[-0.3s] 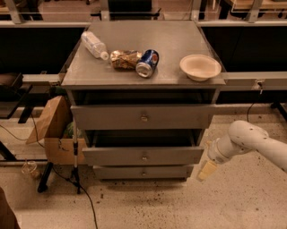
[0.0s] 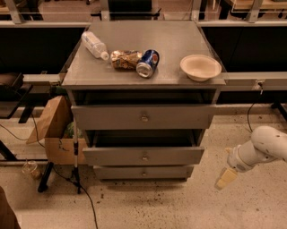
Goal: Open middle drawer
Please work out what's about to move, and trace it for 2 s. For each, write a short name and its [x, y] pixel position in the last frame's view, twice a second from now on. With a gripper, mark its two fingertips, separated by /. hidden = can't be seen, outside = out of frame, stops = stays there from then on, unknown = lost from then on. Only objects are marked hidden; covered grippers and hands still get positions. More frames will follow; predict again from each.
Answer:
robot gripper: [217, 187]/[226, 149] [218, 186]/[226, 149] [217, 188]/[223, 151] [215, 190]/[220, 153] [213, 192]/[216, 155]

